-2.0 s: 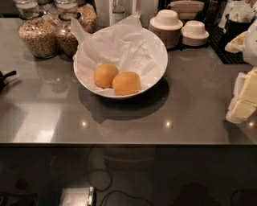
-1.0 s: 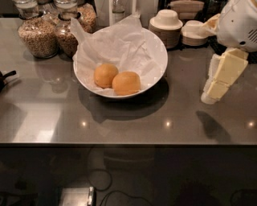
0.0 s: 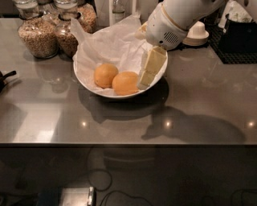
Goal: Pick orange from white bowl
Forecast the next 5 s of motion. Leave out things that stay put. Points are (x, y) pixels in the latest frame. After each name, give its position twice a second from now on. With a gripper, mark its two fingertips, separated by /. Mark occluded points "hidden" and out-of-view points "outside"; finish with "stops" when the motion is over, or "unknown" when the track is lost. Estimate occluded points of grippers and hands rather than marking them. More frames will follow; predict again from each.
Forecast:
robot gripper: (141, 86)/(136, 35) (136, 84)/(131, 34) (121, 78)/(121, 31) (115, 82)/(117, 41) (114, 87)/(118, 51) (117, 90)/(122, 55) (122, 91)/(129, 54) (129, 86)/(136, 44) (130, 83)/(137, 43) (129, 83)/(134, 45) (127, 85)/(132, 48)

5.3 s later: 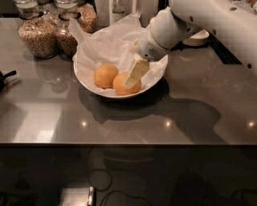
orange: (127, 83) (127, 82) (128, 82) (129, 81) (129, 81) (129, 77) (127, 71) (133, 56) (136, 46) stops
robot gripper: (126, 86)/(130, 49) (125, 85)/(127, 53) (125, 88)/(127, 59) (126, 92)/(128, 64) (127, 93)/(129, 67) (126, 89)/(129, 64) (122, 85)/(128, 56) (128, 70)/(135, 42) (130, 62)/(137, 30) (133, 62)/(139, 27) (132, 64)/(137, 27)

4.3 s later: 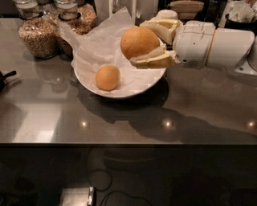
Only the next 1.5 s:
orange: (140, 44) (138, 45) (132, 51) (118, 70)
robot gripper: (133, 62)/(140, 27) (132, 63)/(137, 27) (129, 73)/(129, 27) (115, 98)/(118, 41)

